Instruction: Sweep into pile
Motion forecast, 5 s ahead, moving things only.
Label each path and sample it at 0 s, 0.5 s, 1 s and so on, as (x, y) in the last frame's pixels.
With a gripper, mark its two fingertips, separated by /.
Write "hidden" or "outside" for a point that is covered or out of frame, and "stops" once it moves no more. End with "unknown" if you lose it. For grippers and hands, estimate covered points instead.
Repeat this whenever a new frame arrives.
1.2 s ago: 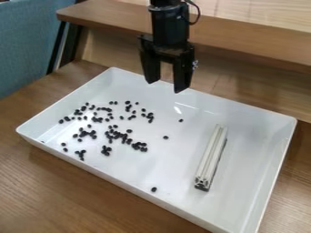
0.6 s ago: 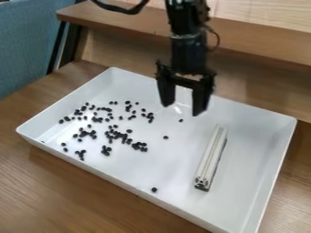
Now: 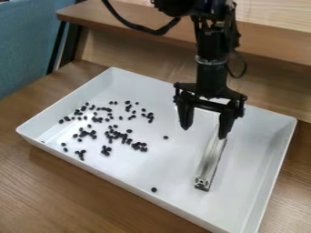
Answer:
silver aluminum bar: (211, 157) (211, 157) (212, 158) (212, 158) (192, 161) (167, 163) (147, 152) (130, 138) (121, 127) (122, 112) (121, 107)
small black beans: (108, 128) (108, 128) (108, 128) (108, 128) (108, 128) (108, 127) (106, 126) (104, 123) (101, 120) (97, 116) (95, 116)
black robot gripper: (186, 129)/(222, 139) (185, 143)/(220, 154) (192, 155)/(220, 165) (198, 166)/(219, 175) (178, 167)/(195, 179) (151, 164)/(164, 181) (131, 152)/(142, 168) (116, 139)/(124, 152) (108, 128)/(115, 141) (110, 113)/(115, 125) (109, 108)/(116, 120)

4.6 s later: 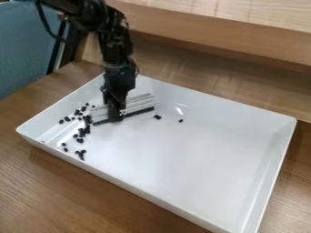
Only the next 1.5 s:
black robot gripper: (110, 109)/(115, 122) (108, 105)/(115, 117) (101, 93)/(115, 104) (94, 81)/(114, 91)

